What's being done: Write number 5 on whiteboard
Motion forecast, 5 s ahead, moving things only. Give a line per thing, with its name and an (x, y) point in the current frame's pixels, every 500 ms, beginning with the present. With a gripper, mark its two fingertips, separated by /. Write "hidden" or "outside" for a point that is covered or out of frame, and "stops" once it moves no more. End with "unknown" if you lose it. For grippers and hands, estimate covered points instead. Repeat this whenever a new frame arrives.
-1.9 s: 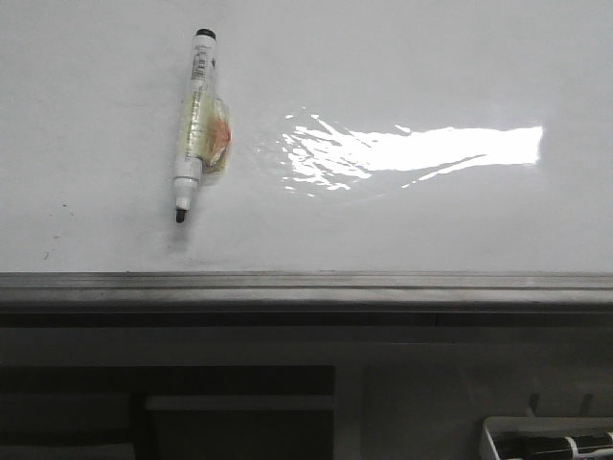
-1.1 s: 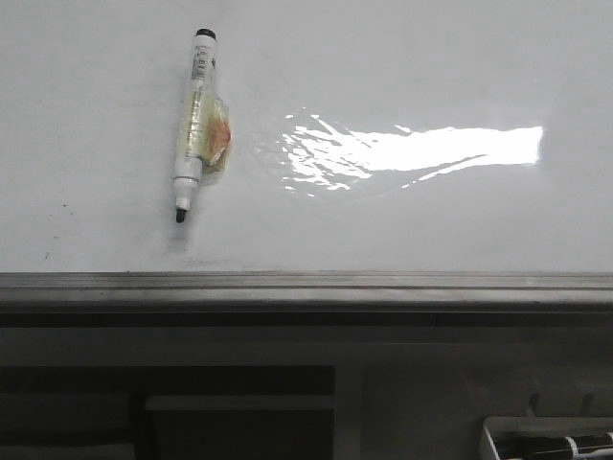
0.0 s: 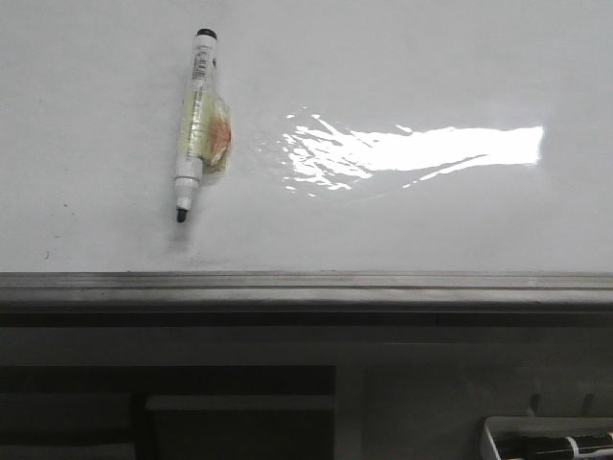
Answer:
white marker with taped red magnet: (196, 126) (196, 126) (196, 126) (196, 126) (196, 126) (195, 120) (299, 200) (412, 221) (441, 182) (441, 168) (442, 156)
robot's left gripper: outside outside outside outside (167, 135)/(220, 114) (207, 173)/(228, 168) (296, 261)/(307, 272) (387, 297)/(397, 322) (413, 238)/(425, 261) (423, 216)/(436, 238) (422, 219)/(434, 241)
robot's right gripper: outside outside outside outside outside outside outside outside outside (597, 346)/(563, 259) (575, 289)/(562, 254)

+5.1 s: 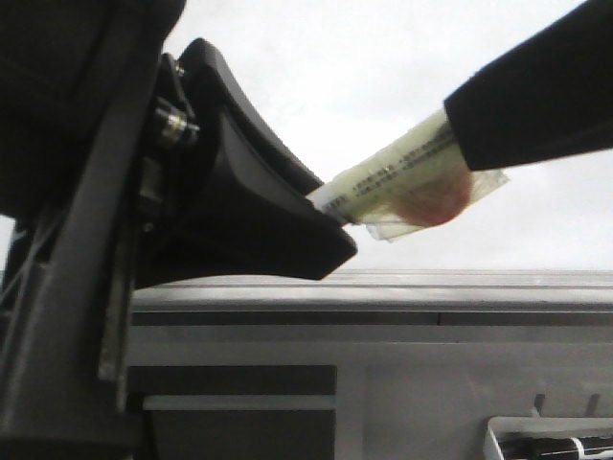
white marker with taped red magnet: (443, 153) (431, 149) (359, 0) hidden hidden (381, 5) (378, 32) (376, 60) (372, 93) (367, 150) (367, 123)
robot's left gripper: (421, 218)/(434, 241) (395, 156)/(461, 260) outside stops
robot's right gripper: (569, 274)/(562, 253) (563, 261)/(557, 242) outside outside outside (435, 18)/(448, 15) (413, 49)/(426, 46) (398, 131)/(411, 126) (460, 116)/(472, 113) (441, 213)/(454, 209) (462, 83)/(475, 82)

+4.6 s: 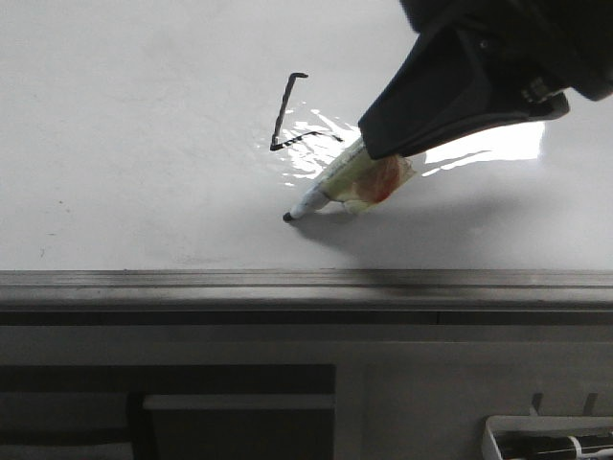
white marker with taped red magnet: (366, 161) (368, 114) (369, 67) (376, 30) (403, 31) (415, 28) (366, 8) (316, 17) (268, 22) (235, 5) (237, 7)
robot's left gripper: outside outside outside outside outside outside outside outside outside outside (286, 15)/(320, 56)
robot's right gripper: (428, 224)/(441, 220) (460, 47)/(474, 47) (424, 65)/(439, 64) (425, 70)/(439, 70) (435, 80)/(450, 80) (516, 72)/(530, 73) (550, 21)/(562, 24) (568, 210)/(558, 186) (372, 93)/(375, 74) (357, 56)/(364, 40) (341, 34)/(350, 23)

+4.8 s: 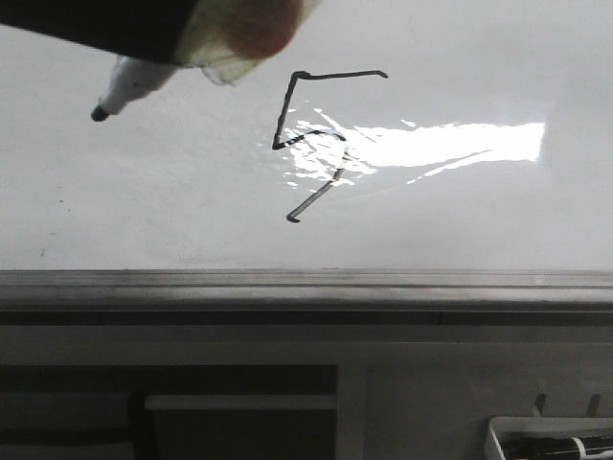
white marker with taped red magnet: (225, 5) (256, 10) (287, 15) (296, 20) (291, 24) (286, 28) (275, 15) (212, 19) (160, 29) (162, 70) (168, 94)
robot's left gripper: outside (302, 38)/(317, 56) (291, 4)/(334, 41) (305, 25)/(319, 39) (301, 23)/(324, 45) (305, 39)/(315, 52) (307, 35)/(318, 43) (243, 42)/(257, 39) (171, 31)/(186, 25) (198, 132)/(212, 129) (194, 130)/(210, 127)
robot's right gripper: (351, 47)/(359, 32) (334, 10)/(345, 1) (404, 57)/(411, 49) (406, 64)/(413, 57) (400, 55)/(408, 50) (396, 53)/(404, 49) (382, 0)/outside outside outside outside outside

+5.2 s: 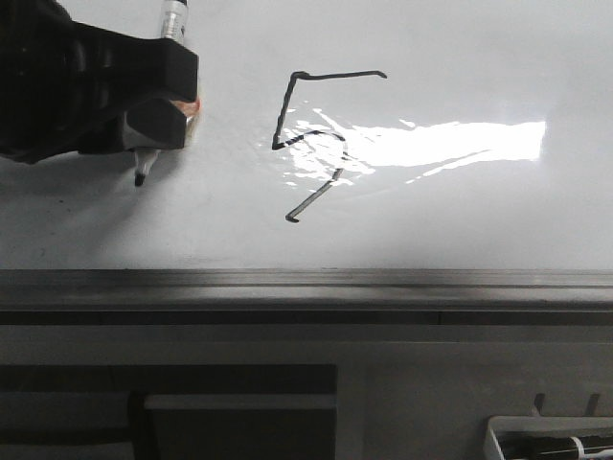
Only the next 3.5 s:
robot's left gripper: (184, 129)/(214, 123) (146, 98)/(226, 80) outside stops

